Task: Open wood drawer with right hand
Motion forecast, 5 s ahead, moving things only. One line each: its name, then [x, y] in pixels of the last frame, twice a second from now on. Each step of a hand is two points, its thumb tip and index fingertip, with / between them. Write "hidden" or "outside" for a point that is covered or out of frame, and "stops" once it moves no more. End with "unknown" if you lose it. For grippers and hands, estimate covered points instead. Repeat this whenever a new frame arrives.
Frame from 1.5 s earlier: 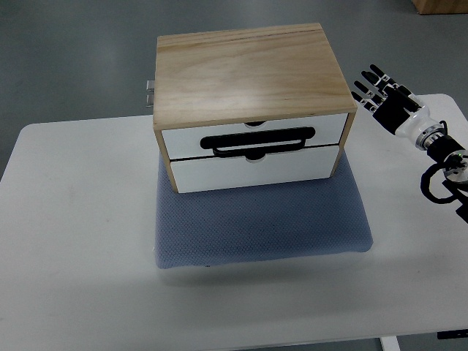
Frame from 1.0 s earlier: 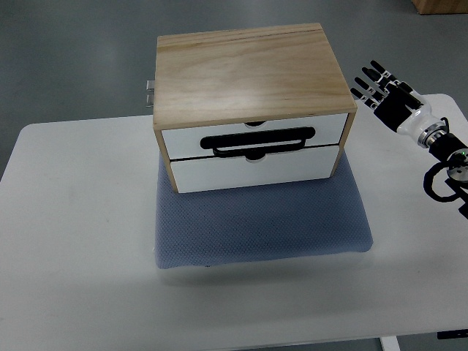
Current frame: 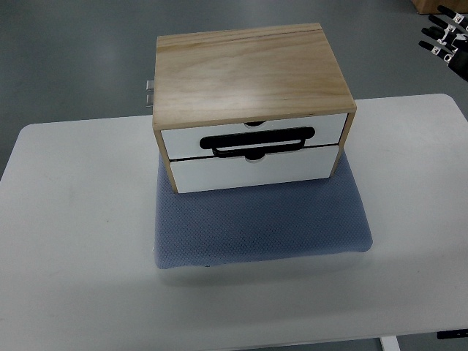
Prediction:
white-front wooden drawer with black handle: [255, 136] [255, 136] [255, 136] [255, 136] [255, 136] [255, 136] [255, 136] [255, 136] [255, 138] [256, 145] [258, 152]
black and white robot hand: [455, 43]/[439, 7] [407, 34]/[397, 7] [360, 99]/[318, 30] [320, 150]/[263, 84] [301, 165]/[251, 105] [290, 175]/[244, 119] [290, 181]/[246, 126] [290, 189]/[246, 136] [290, 194]/[244, 141] [291, 209]/[242, 156] [294, 222]/[241, 170]

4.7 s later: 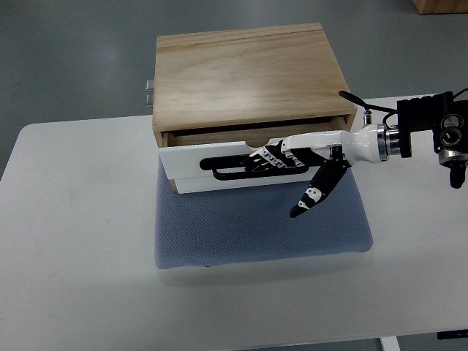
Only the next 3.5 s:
white-front wooden drawer with black handle: [257, 148] [258, 154] [260, 159] stops
black and white robot hand: [291, 216]/[241, 163] [296, 226]/[241, 174] [303, 233]/[244, 181] [314, 213]/[257, 163] [358, 138]/[319, 101] [402, 63]/[380, 38] [421, 32]/[411, 15] [404, 67]/[396, 50]

